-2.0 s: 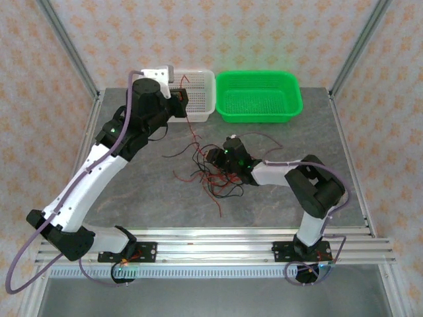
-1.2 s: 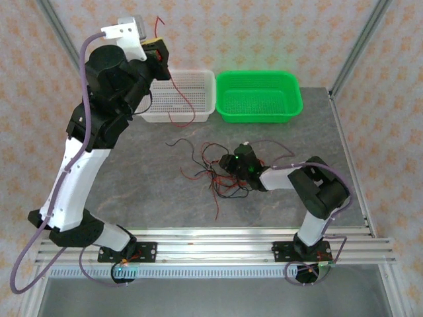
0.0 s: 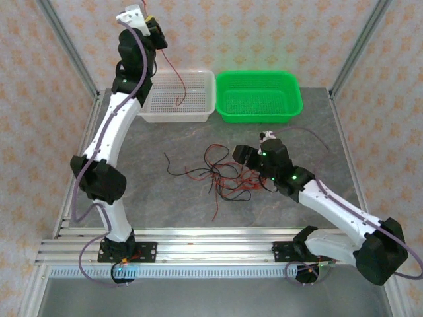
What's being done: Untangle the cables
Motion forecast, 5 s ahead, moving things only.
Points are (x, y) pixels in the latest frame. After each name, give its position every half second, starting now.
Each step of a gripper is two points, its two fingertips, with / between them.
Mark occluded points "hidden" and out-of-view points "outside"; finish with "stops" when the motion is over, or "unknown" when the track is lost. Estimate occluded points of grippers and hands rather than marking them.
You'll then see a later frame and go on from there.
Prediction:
red cable: (167, 58) (175, 87) (181, 98) stops
black cable: (226, 187) (226, 187) (226, 187) (226, 187) (226, 187) (226, 187) (226, 187) (226, 187) (226, 185) (229, 171) (236, 136)
black cable: (192, 170) (192, 170) (192, 170) (192, 170) (192, 170) (192, 170) (192, 170) (192, 170) (192, 170) (194, 169) (202, 170)
red cable: (237, 186) (237, 186) (237, 186) (237, 186) (237, 185) (238, 184) (238, 184) (238, 184) (238, 184) (240, 183) (247, 181)
robot's left gripper: (148, 18)/(148, 18) (163, 58)/(163, 58) (172, 85)/(172, 85) (166, 96)/(180, 93) (149, 56)/(172, 50) (146, 74)/(164, 69) (141, 91)/(156, 85) (145, 112)/(160, 106) (153, 119)/(169, 114) (161, 127)/(175, 124) (186, 137)/(198, 140)
robot's right gripper: (236, 150)/(249, 154) (243, 156)/(256, 161) (245, 160)/(259, 165) (248, 158)/(262, 164) (234, 173)/(250, 176) (224, 177)/(235, 185) (226, 190)/(236, 191) (244, 195)/(256, 197) (249, 193)/(249, 193) (243, 155)/(243, 155) (252, 120)/(252, 120)

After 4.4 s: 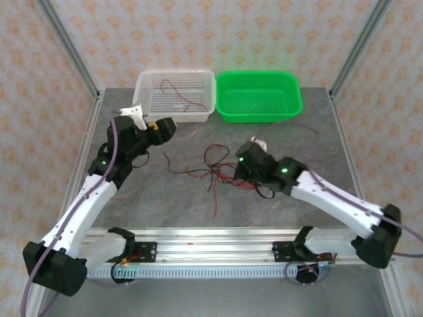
black cable: (226, 177) (236, 144) (237, 110) (240, 105) (242, 101) (245, 99) (249, 107) stops
black cable: (192, 169) (202, 170) stops
red cable: (237, 184) (247, 181) stops
robot's left gripper: (158, 124)/(173, 120) (181, 135)/(193, 137) (184, 140)/(201, 144) (176, 140)/(194, 144) (170, 142)/(186, 142) (167, 142)/(183, 141) (159, 148)/(176, 144) (158, 161)/(174, 155) (174, 176)/(189, 173) (193, 160)/(205, 158) (201, 153)/(209, 153)
robot's right gripper: (242, 169)/(242, 169) (251, 127)/(251, 127) (261, 91)/(261, 91) (272, 62)/(273, 62) (264, 76)/(264, 76) (267, 92)/(267, 92) (270, 97)/(279, 99) (273, 89)/(287, 90) (260, 91)/(277, 92) (271, 126)/(287, 129) (275, 140)/(289, 143)

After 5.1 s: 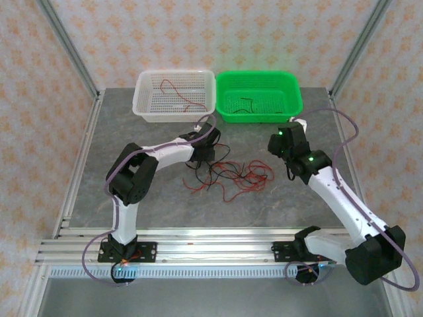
red cable: (225, 162) (225, 162) (225, 162) (222, 152) (218, 138) (214, 125) (204, 151) (202, 152) (206, 153) stops
black cable: (202, 170) (202, 170) (202, 170) (197, 169) (192, 168) (186, 167) stops
black cable: (231, 167) (231, 167) (231, 167) (226, 165) (219, 162) (213, 158) (213, 157) (215, 157) stops
red cable: (219, 177) (219, 177) (219, 177) (214, 176) (207, 174) (200, 173) (201, 173) (203, 173) stops
red cable: (247, 181) (247, 181) (247, 181) (241, 179) (234, 177) (226, 175) (226, 174) (227, 173) (231, 172) stops
robot's left gripper: (201, 153)/(208, 153) (202, 153)/(206, 153) (204, 152)/(204, 152) (203, 123)/(203, 123) (201, 110)/(201, 110) (201, 97)/(201, 97) (181, 61)/(181, 61) (182, 110)/(198, 111) (171, 150)/(185, 147) (173, 155)/(186, 152) (178, 151)/(187, 149)
robot's right gripper: (276, 140)/(290, 144) (278, 140)/(292, 144) (280, 140)/(293, 144) (260, 146)/(269, 150) (225, 145)/(233, 151) (210, 141)/(219, 146) (220, 154)/(228, 159) (222, 150)/(232, 154) (230, 141)/(243, 146) (237, 146)/(250, 150) (240, 145)/(254, 150)

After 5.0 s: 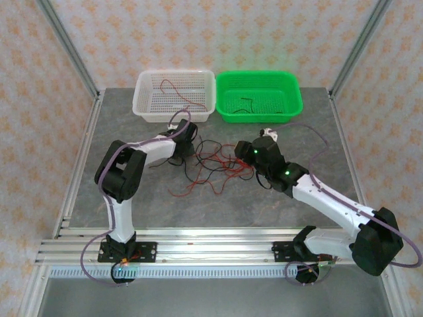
red cable: (208, 153) (208, 153) (209, 149) (206, 137) (202, 125) (200, 112) (191, 96) (172, 74) (167, 67) (159, 52) (164, 70)
black cable: (186, 169) (186, 169) (186, 169) (183, 169) (179, 168) (176, 170) (179, 171) (185, 173) stops
black cable: (217, 158) (217, 158) (217, 158) (209, 158) (202, 158) (200, 160) (206, 162) (216, 165) (221, 166) stops
red cable: (205, 174) (205, 174) (205, 174) (199, 174) (193, 174) (192, 176) (200, 176) (207, 178) (211, 178) stops
red cable: (231, 172) (231, 172) (231, 172) (224, 172) (218, 173) (219, 174) (229, 175) (236, 178) stops
robot's left gripper: (178, 151)/(187, 149) (183, 149)/(183, 149) (182, 134)/(182, 134) (190, 110)/(190, 110) (191, 97)/(191, 97) (185, 76)/(185, 76) (175, 54)/(175, 54) (158, 37)/(158, 37) (132, 7)/(132, 7) (142, 6)/(142, 6) (150, 26)/(150, 26)
robot's right gripper: (240, 145)/(253, 150) (242, 145)/(256, 150) (242, 149)/(255, 154) (226, 151)/(237, 156) (208, 146)/(219, 151) (215, 158)/(225, 163) (225, 162)/(236, 166) (237, 166)/(249, 170) (242, 158)/(257, 162) (246, 155)/(262, 159) (249, 162)/(265, 167)

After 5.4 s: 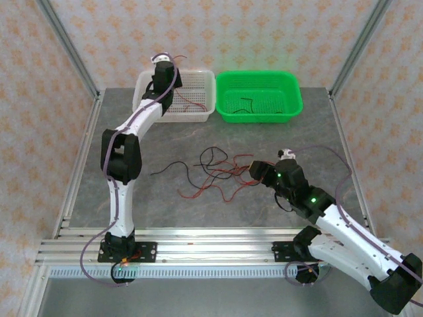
red cable: (169, 84) (174, 98) (175, 100) stops
black cable: (188, 173) (188, 173) (188, 173) (188, 173) (188, 173) (188, 173) (187, 166) (186, 147) (185, 128) (199, 106) (226, 86)
red cable: (211, 178) (211, 178) (211, 178) (211, 178) (211, 178) (211, 178) (211, 177) (211, 172) (212, 168) (209, 172) (202, 176)
robot's left gripper: (168, 71)/(168, 71) (174, 95)/(174, 95) (170, 94)/(184, 92) (164, 70)/(180, 67) (160, 94)/(176, 90) (136, 108)/(154, 101) (132, 115)/(150, 109) (130, 121)/(148, 115) (136, 126)/(151, 121) (149, 129)/(164, 128) (166, 135)/(179, 135)
robot's right gripper: (254, 164)/(269, 170) (253, 168)/(268, 174) (249, 170)/(264, 175) (238, 177)/(252, 182) (213, 178)/(226, 181) (184, 179)/(195, 176) (190, 181)/(193, 180) (184, 176)/(184, 176) (185, 139)/(186, 139) (203, 112)/(203, 112) (226, 96)/(226, 96)

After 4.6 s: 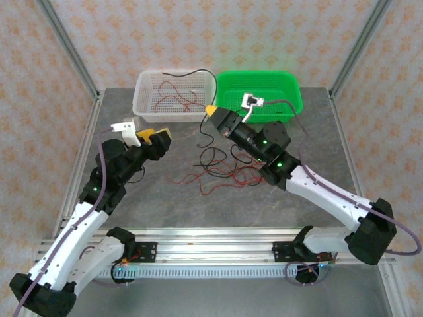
black cable: (204, 101) (231, 83) (256, 53) (236, 50) (240, 82) (251, 92) (253, 100) stops
robot's left gripper: (153, 130)/(167, 130) (167, 136)/(181, 137) (162, 136)/(181, 137) (163, 138)/(181, 138) (160, 135)/(179, 135) (156, 132)/(175, 131) (159, 133)/(178, 130) (162, 139)/(179, 135) (183, 164)/(200, 163) (202, 171)/(214, 171) (215, 173)/(226, 171)
robot's right gripper: (208, 108)/(208, 108) (232, 91)/(232, 91) (252, 58)/(252, 58) (235, 47)/(235, 47) (239, 79)/(240, 79) (251, 90)/(251, 90) (250, 96)/(256, 95) (249, 95)/(263, 95) (247, 117)/(263, 118) (261, 138)/(276, 141) (263, 141)/(278, 144)

